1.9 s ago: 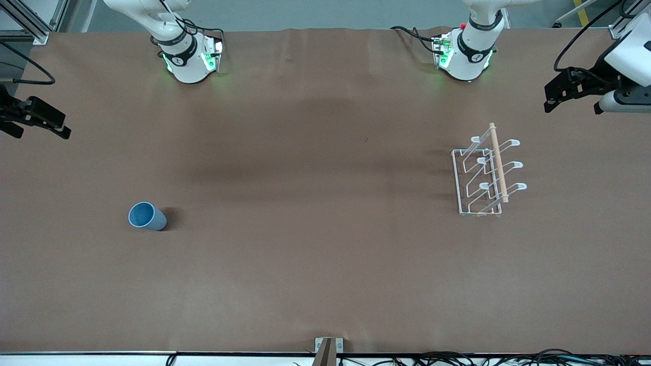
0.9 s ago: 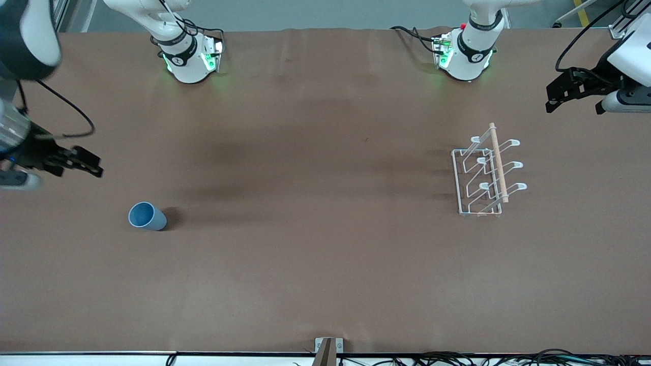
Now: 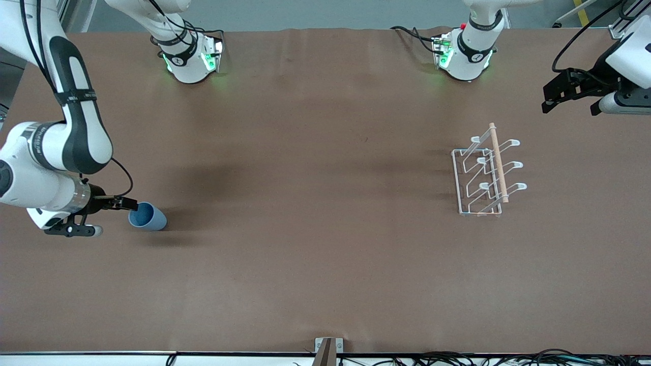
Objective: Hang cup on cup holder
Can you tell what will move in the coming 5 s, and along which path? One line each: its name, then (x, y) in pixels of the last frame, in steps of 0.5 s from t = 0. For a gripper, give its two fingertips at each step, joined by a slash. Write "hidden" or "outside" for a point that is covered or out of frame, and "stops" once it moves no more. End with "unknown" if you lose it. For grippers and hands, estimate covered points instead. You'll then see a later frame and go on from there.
blue cup: (148, 217) (147, 217) (145, 217) (145, 206) (172, 187) (222, 159) (268, 127) (293, 111) (300, 108) stops
robot's left gripper: (545, 110)/(590, 112) (544, 110)/(589, 112) (546, 110)/(590, 112) (546, 110)/(590, 112) (530, 111)/(571, 116) (462, 107)/(502, 121) (382, 73)/(419, 97) (332, 66)/(363, 96) (304, 89)/(329, 120) (293, 93)/(315, 124) (293, 101)/(310, 126)
robot's right gripper: (107, 206)/(135, 207) (118, 215)/(140, 215) (132, 217)/(134, 217) (131, 207)/(132, 207) (158, 190)/(159, 190) (211, 164)/(213, 163) (259, 130)/(260, 129) (280, 120)/(281, 119) (289, 115)/(290, 114) stops

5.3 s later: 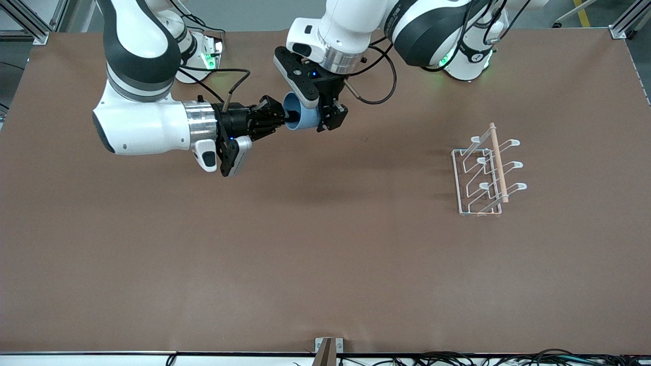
blue cup: (306, 111) (405, 140) (490, 145) (502, 156) (510, 168) (504, 173) (498, 176) (488, 182) (475, 189) stops
robot's left gripper: (302, 105)/(320, 129) (401, 131)/(424, 150) (481, 137)/(504, 156) (529, 158)/(544, 179) (517, 166)/(525, 188) (504, 164)/(508, 186) (507, 168)/(510, 190) (502, 171)/(508, 192) (486, 170)/(500, 187) (470, 174)/(499, 183) (462, 178)/(501, 177)
robot's right gripper: (295, 116)/(297, 113) (241, 137)/(253, 121) (133, 150)/(161, 133) (76, 156)/(114, 144) (48, 165)/(90, 155) (65, 168)/(104, 166) (61, 163)/(101, 162) (56, 159)/(97, 158) (61, 156)/(101, 156) stops

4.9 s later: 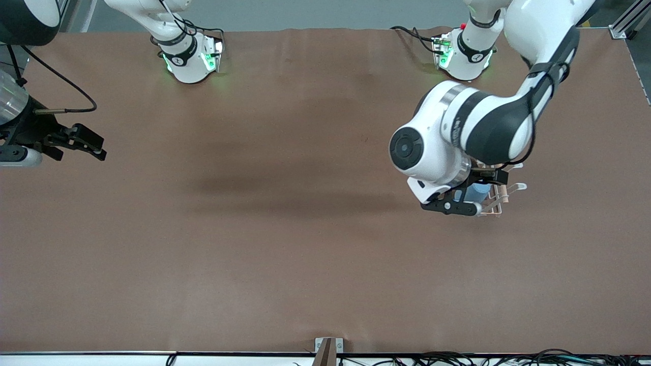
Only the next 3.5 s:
robot's left gripper: (463, 179)/(499, 181) (488, 171)/(533, 166) (531, 150)/(575, 141) (533, 137)/(579, 132) (548, 132)/(596, 130) (553, 120)/(600, 119) (547, 103)/(593, 106) (550, 104)/(596, 108)

